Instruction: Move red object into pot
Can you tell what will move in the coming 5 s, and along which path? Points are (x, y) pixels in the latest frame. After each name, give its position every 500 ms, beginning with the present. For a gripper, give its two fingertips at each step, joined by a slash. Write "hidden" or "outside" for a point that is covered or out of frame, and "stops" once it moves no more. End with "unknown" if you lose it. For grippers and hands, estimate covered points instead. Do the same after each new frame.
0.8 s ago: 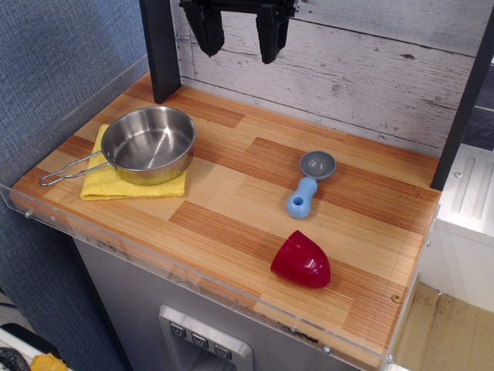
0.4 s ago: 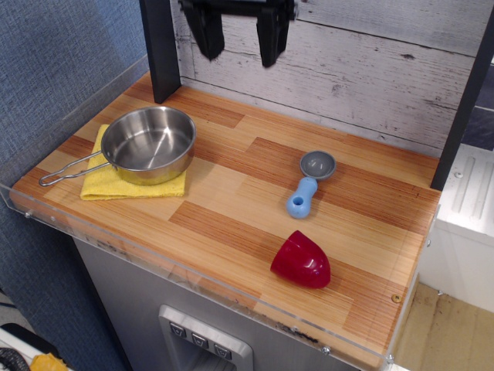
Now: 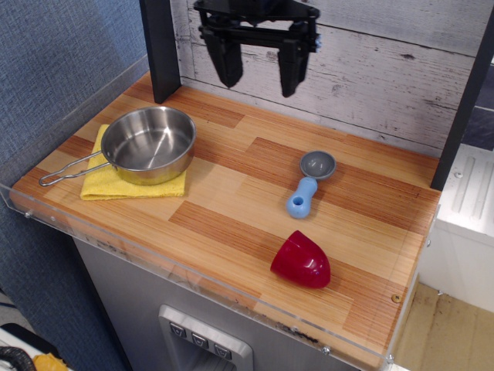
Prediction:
red plastic dome: (301, 261) (301, 261) (301, 261) (301, 261) (301, 261) (301, 261) (301, 261) (301, 261) (304, 260) (302, 258) (276, 211)
black robot gripper: (230, 87)/(288, 96) (240, 132)/(301, 148) (241, 185)/(301, 206) (244, 220)/(305, 247) (248, 228)/(309, 258) (256, 235)/(316, 267) (265, 240)/(323, 273) (274, 246)/(330, 280) (276, 258)/(331, 291) (273, 263)/(327, 296) (247, 220)/(303, 247)

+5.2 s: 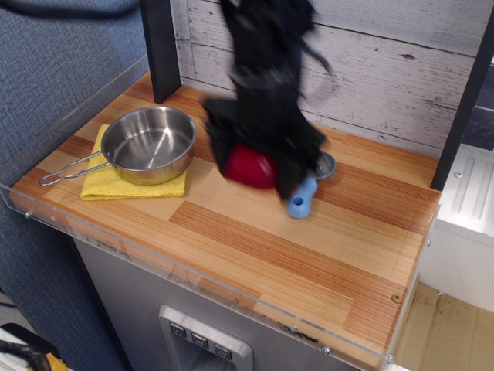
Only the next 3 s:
red plastic dome: (254, 164) (158, 130) (140, 118) (142, 112) (144, 107) (147, 111) (149, 116)
black robot gripper: (225, 176)/(283, 199) (131, 143)/(189, 157) (115, 133)/(171, 144) (118, 128)/(172, 138) (120, 123)/(173, 131) (123, 127)/(175, 135) (126, 131)/(178, 138)

